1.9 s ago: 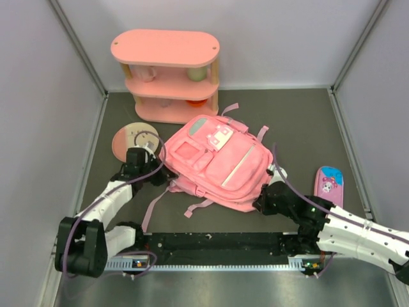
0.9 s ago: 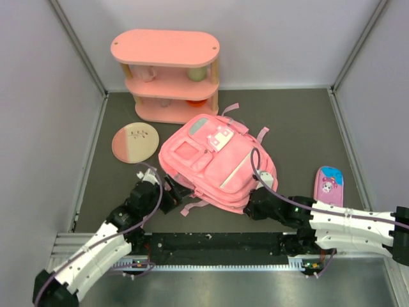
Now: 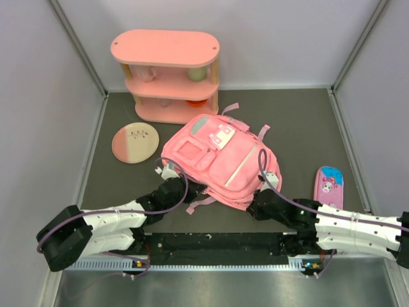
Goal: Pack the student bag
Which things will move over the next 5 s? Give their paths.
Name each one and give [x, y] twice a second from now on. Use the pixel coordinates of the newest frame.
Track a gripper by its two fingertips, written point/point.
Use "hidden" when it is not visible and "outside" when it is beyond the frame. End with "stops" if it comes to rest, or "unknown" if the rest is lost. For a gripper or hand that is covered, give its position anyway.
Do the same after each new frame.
pink backpack: [220, 162] [211, 162] [212, 163] [213, 163] [213, 163] [214, 162] [213, 164] [228, 164] stops
robot's left gripper: [205, 185]/[205, 185] [184, 182]/[184, 182] [184, 182]/[184, 182] [176, 178]/[190, 175] [190, 202]/[203, 195] [202, 192]/[211, 183] [196, 181]/[197, 181] [203, 177]/[205, 177] [189, 180]/[203, 179] [196, 201]/[208, 193] [212, 196]/[213, 195]

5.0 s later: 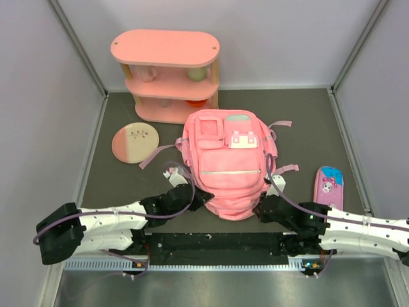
pink backpack: [230, 163] [221, 164] stops
robot's left gripper: [212, 195]/[212, 195] [188, 189]/[188, 189] [188, 188]/[188, 188] [187, 188]/[187, 188] [187, 188]/[187, 188] [186, 189]/[186, 189] [186, 189]/[186, 189] [185, 188]/[185, 187] [184, 185]/[184, 185] stops
robot's right gripper: [255, 209]/[255, 209] [254, 204]/[254, 204] [264, 188]/[264, 188] [268, 177]/[268, 177] [267, 174]/[268, 174] [274, 159]/[284, 163] [260, 154]/[268, 153] [252, 157]/[257, 149] [252, 166]/[254, 158] [250, 163]/[251, 158] [249, 162]/[249, 162]

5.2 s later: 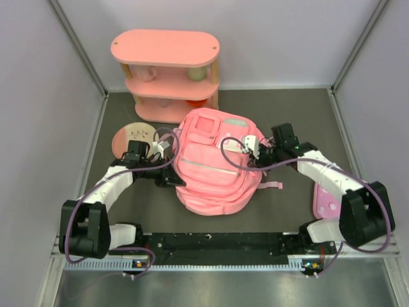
pink backpack: [220, 162] [220, 163] [227, 172] [226, 176] [223, 179] stops
robot's left gripper: [185, 184]/[185, 184] [186, 186]/[186, 186] [185, 180]/[185, 180] [181, 179]/[181, 179] [168, 162]/[179, 158] [176, 181]/[193, 179] [194, 216]/[215, 217] [204, 220]/[224, 216] [210, 218]/[217, 215] [211, 218]/[213, 216] [210, 215]/[210, 215]
robot's right gripper: [248, 165]/[248, 165] [242, 183]/[242, 183] [238, 210]/[238, 210] [226, 216]/[226, 216] [207, 211]/[213, 206] [231, 195]/[243, 195] [246, 190]/[258, 195] [248, 188]/[261, 194] [249, 187]/[261, 193] [249, 187]/[261, 192] [244, 191]/[255, 196]

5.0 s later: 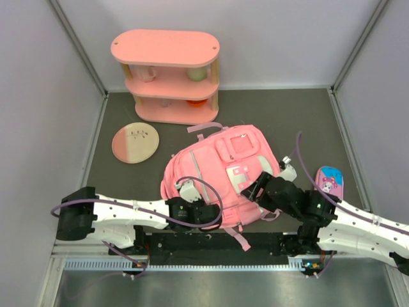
pink backpack: [221, 178] [222, 177] [227, 171] [224, 168] [222, 167] [222, 168] [229, 165] [235, 162] stops
robot's left gripper: [210, 215]/[210, 215] [216, 215]/[216, 215] [217, 213]/[217, 213] [204, 208]/[204, 208] [208, 210]/[208, 210] [209, 209]/[209, 209] [203, 196]/[203, 196] [185, 177]/[185, 177] [173, 174]/[191, 174] [178, 180]/[196, 182] [197, 188]/[212, 188]
robot's right gripper: [243, 192]/[254, 198] [246, 186]/[251, 190] [257, 168]/[257, 169] [251, 155]/[260, 159] [237, 190]/[245, 196] [229, 193]/[230, 194] [253, 178]/[253, 178] [261, 170]/[261, 170] [256, 170]/[263, 173] [254, 175]/[259, 180] [257, 178]/[262, 184]

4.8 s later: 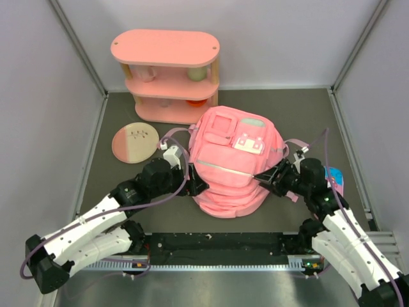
pink and blue pencil case: [328, 195] [328, 195] [328, 195] [328, 195] [327, 195] [305, 178] [298, 178] [296, 176] [290, 172] stops
robot's left gripper: [192, 184]/[208, 186] [204, 202]/[218, 196] [212, 193]/[224, 185] [209, 185]/[218, 178] [220, 184]/[232, 177] [224, 184]/[235, 178] [226, 181]/[239, 178] [218, 192]/[232, 191] stops
robot's right gripper: [255, 177]/[259, 183] [280, 168]/[292, 180] [325, 176]/[341, 196] [329, 178]/[344, 197] [317, 181]/[334, 198] [293, 165]/[308, 179] [312, 159]/[328, 176] [295, 171]/[308, 186] [289, 172]/[297, 182] [289, 171]/[295, 179] [288, 174]/[288, 175]

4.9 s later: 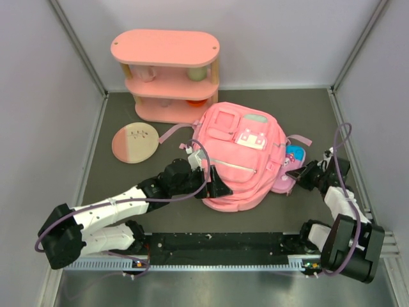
pink and blue pencil case: [288, 169] [296, 166] [295, 166] [289, 167] [283, 168] [268, 174] [254, 197] [259, 198] [287, 177] [298, 170] [297, 172]
robot's left gripper: [218, 193]/[232, 192] [212, 191]/[225, 183] [211, 187]/[222, 176] [211, 182]/[215, 177] [218, 175]/[218, 175] [220, 156]/[220, 156] [217, 146]/[217, 146] [213, 151]/[219, 141] [204, 153]/[222, 165] [212, 166]/[221, 187] [219, 171]/[222, 178]
robot's right gripper: [288, 175]/[289, 176] [296, 173]/[298, 174] [296, 171]/[297, 172] [289, 177]/[291, 178] [285, 174]/[287, 175] [272, 174]/[272, 174] [259, 201]/[259, 201] [259, 199]/[260, 199] [295, 177]/[297, 179] stops

